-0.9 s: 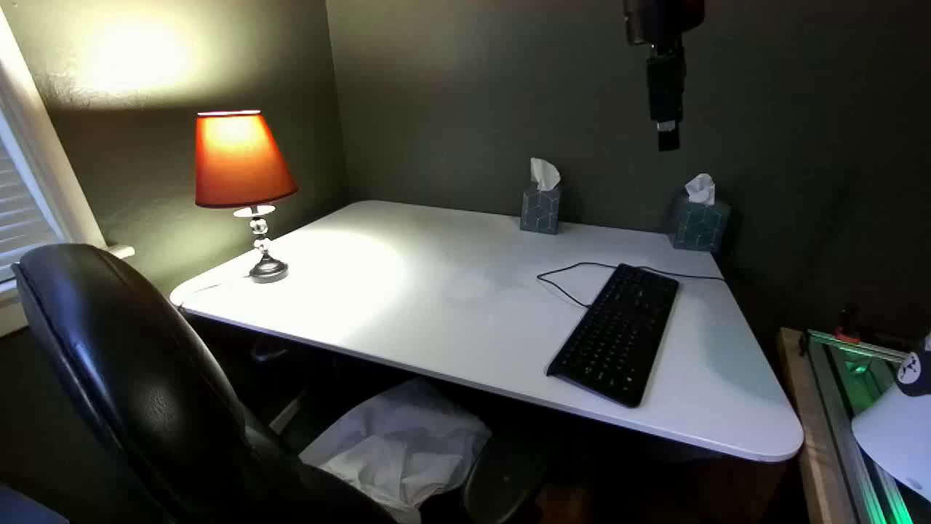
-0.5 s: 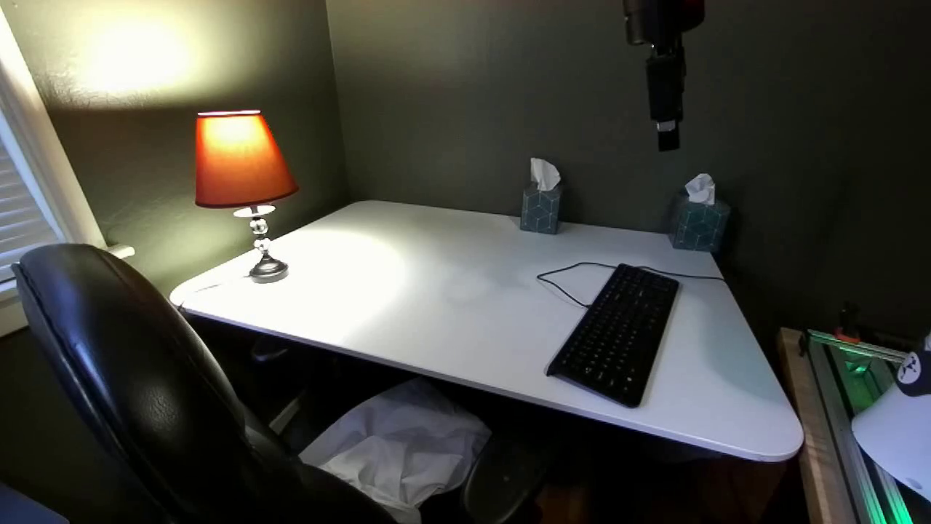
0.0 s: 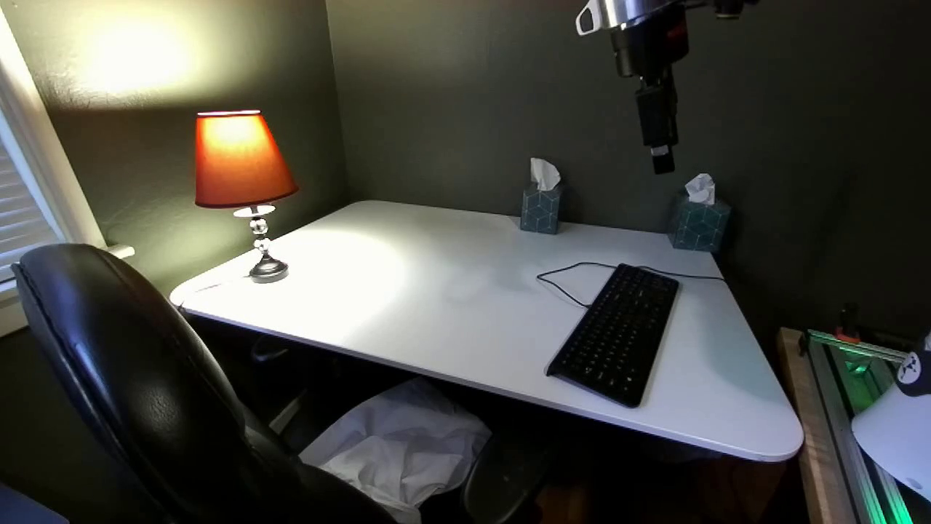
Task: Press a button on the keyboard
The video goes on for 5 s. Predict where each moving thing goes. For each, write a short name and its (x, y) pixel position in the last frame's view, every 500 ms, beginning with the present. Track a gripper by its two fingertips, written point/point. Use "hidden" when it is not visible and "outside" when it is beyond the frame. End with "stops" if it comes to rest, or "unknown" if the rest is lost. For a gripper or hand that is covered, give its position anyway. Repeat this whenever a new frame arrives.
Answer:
gripper: (669, 145)/(666, 171) (670, 205)/(670, 232) (653, 250)/(655, 279) (643, 266)/(643, 295) (643, 268)/(643, 297) (633, 286)/(636, 315) (628, 316)/(631, 331) (627, 330)/(628, 331) (622, 332)/(622, 333) (621, 339)/(621, 339) (621, 342)/(621, 342)

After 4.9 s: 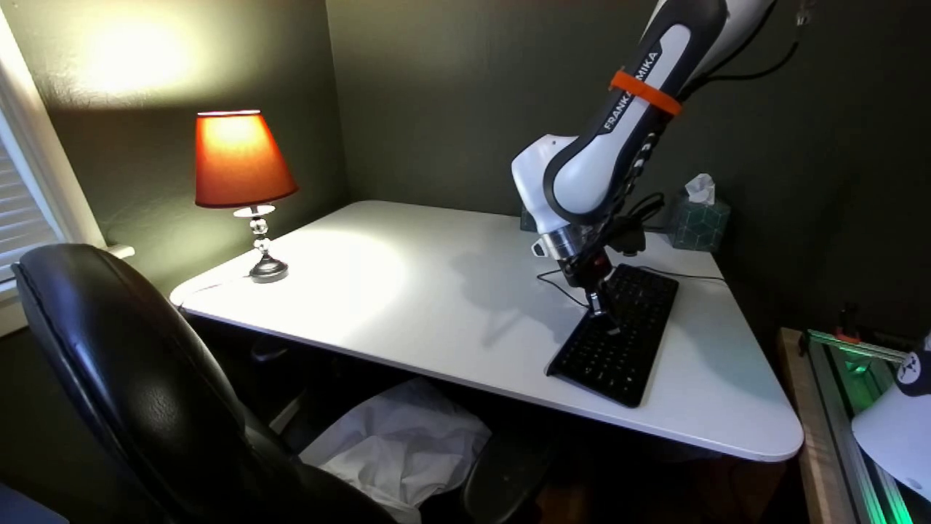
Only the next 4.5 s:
gripper: (622, 342)/(622, 342) (619, 341)/(619, 342) (618, 343)/(618, 344) (617, 345)/(617, 345) (617, 345)/(617, 345) (616, 344)/(616, 345) (616, 344)/(616, 344) (616, 342)/(616, 342) (617, 332)/(616, 341) (618, 313)/(615, 334)

